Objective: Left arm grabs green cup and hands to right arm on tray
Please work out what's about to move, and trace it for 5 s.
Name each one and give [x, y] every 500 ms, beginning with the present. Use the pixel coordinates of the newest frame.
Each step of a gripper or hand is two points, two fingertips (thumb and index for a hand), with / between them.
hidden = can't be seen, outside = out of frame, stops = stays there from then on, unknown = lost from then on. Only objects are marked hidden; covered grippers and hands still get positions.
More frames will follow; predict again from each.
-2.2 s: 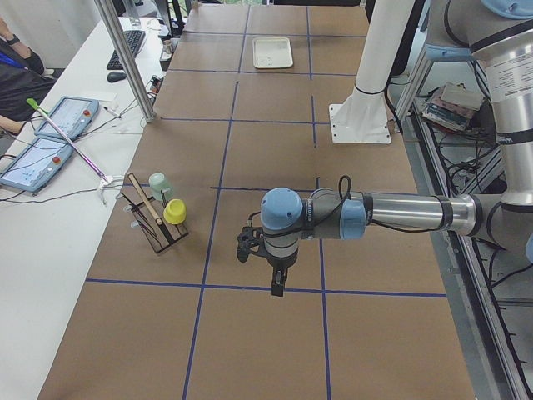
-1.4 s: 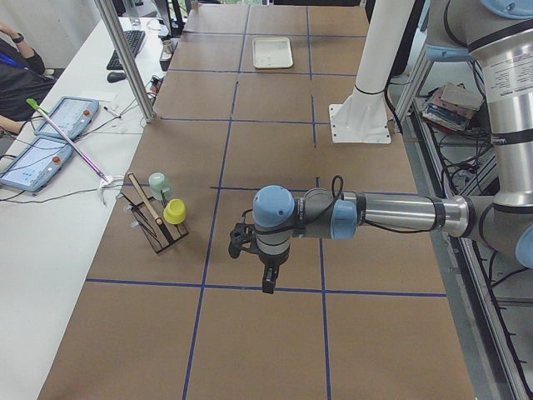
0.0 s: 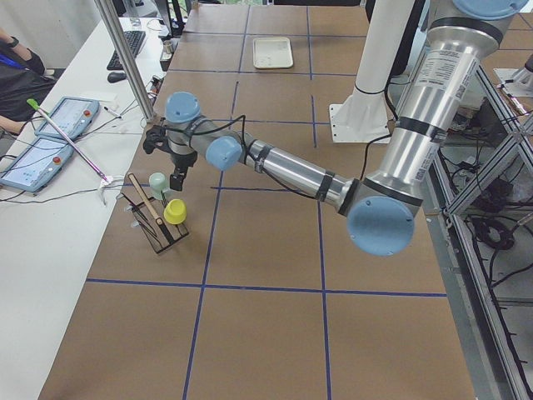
pale green cup: [160, 186] [160, 186] [160, 186] [160, 186] [160, 186] [158, 185] [157, 185] [158, 178] [164, 157] hidden hidden
robot's left gripper: [177, 187]/[187, 165] [154, 173]/[165, 155] [147, 183]/[156, 166] [151, 188]/[160, 171] [154, 190]/[163, 173] [155, 191]/[163, 174] [155, 190]/[160, 176] [146, 183]/[152, 170] [154, 163]/[159, 147] [176, 148]/[176, 131] [204, 127]/[200, 111]
robot's right gripper: [268, 3]/outside [268, 3]/outside [268, 4]/outside [269, 4]/outside [269, 4]/outside [269, 4]/outside [269, 4]/outside [269, 4]/outside [269, 4]/outside [263, 8]/[263, 2] [258, 18]/[258, 17]

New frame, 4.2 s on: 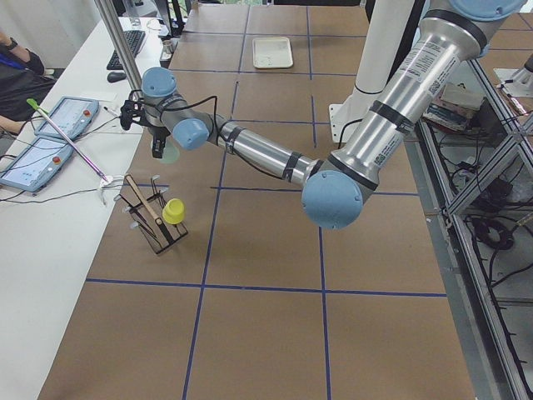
pale green cup: [167, 150] hidden hidden hidden [267, 66] [270, 64] [275, 60] [280, 56] [283, 54] stops
robot's left gripper: [160, 157]/[163, 141] [184, 141]/[182, 124] [215, 118]/[210, 102] [236, 99]/[231, 83] [255, 85]/[249, 69] [271, 75]/[267, 59] [278, 70]/[273, 55] [280, 70]/[275, 55] stops
robot's right gripper: [267, 4]/outside [261, 12]/[261, 8] [256, 21]/[256, 21] [258, 25]/[259, 32] [268, 33]/[267, 44] [274, 32]/[272, 47] [280, 30]/[278, 47] [284, 31]/[282, 50] [284, 32]/[283, 52] stops

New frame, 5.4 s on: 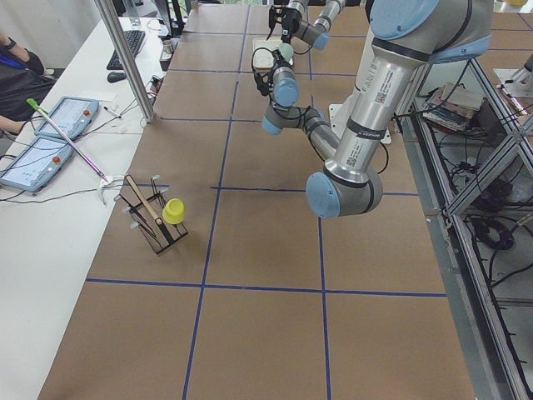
pale green cup: [285, 52] [285, 52] [286, 52] [286, 52] [285, 52] [283, 54] [282, 56] [269, 56] [255, 57] [246, 49] [247, 28]
person's hand with wristwatch: outside outside outside [1, 23]/[1, 16] [1, 20]/[1, 12] [1, 17]/[1, 9] [1, 14]/[1, 6] [1, 14]/[1, 6] [1, 14]/[1, 7] [2, 13]/[2, 6] [5, 12]/[3, 4]
robot's left gripper: [283, 67]/[277, 52] [284, 66]/[278, 52] [283, 66]/[278, 52] [283, 66]/[278, 52] [284, 67]/[278, 52] [284, 70]/[275, 50] [267, 74]/[258, 54] [245, 94]/[236, 73] [234, 127]/[229, 107] [227, 152]/[230, 136] [221, 193]/[231, 175]
robot's right gripper: [282, 40]/[281, 52] [281, 42]/[281, 52] [281, 42]/[281, 52] [281, 44]/[281, 51] [281, 47]/[281, 50] [281, 49]/[280, 49] [281, 49]/[281, 49] [269, 55]/[269, 55] [253, 62]/[253, 62] [243, 49]/[243, 49] [246, 30]/[246, 30]

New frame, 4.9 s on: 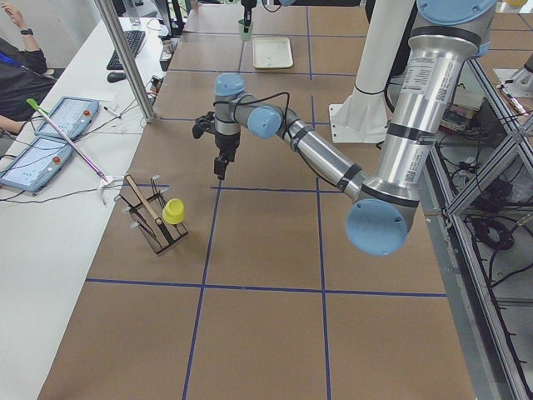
pale green cup: [245, 30] [254, 23] [259, 25] [264, 30] [269, 40] [272, 45] stops
robot's left gripper: [222, 180]/[231, 163] [232, 241]/[241, 217] [276, 292]/[279, 261] [287, 297]/[288, 265] [287, 297]/[288, 265] [287, 298]/[288, 266] [287, 298]/[288, 266] [286, 298]/[287, 266] [284, 297]/[286, 265] [283, 302]/[285, 270] [286, 306]/[287, 274]
robot's right gripper: [245, 33]/[245, 33] [253, 26]/[253, 25] [261, 24]/[261, 24] [262, 34]/[262, 34] [267, 46]/[267, 46] [272, 48]/[272, 47] [272, 44]/[272, 37] [267, 21]/[265, 13] [278, 10]/[275, 2] [281, 6]/outside [280, 7]/outside

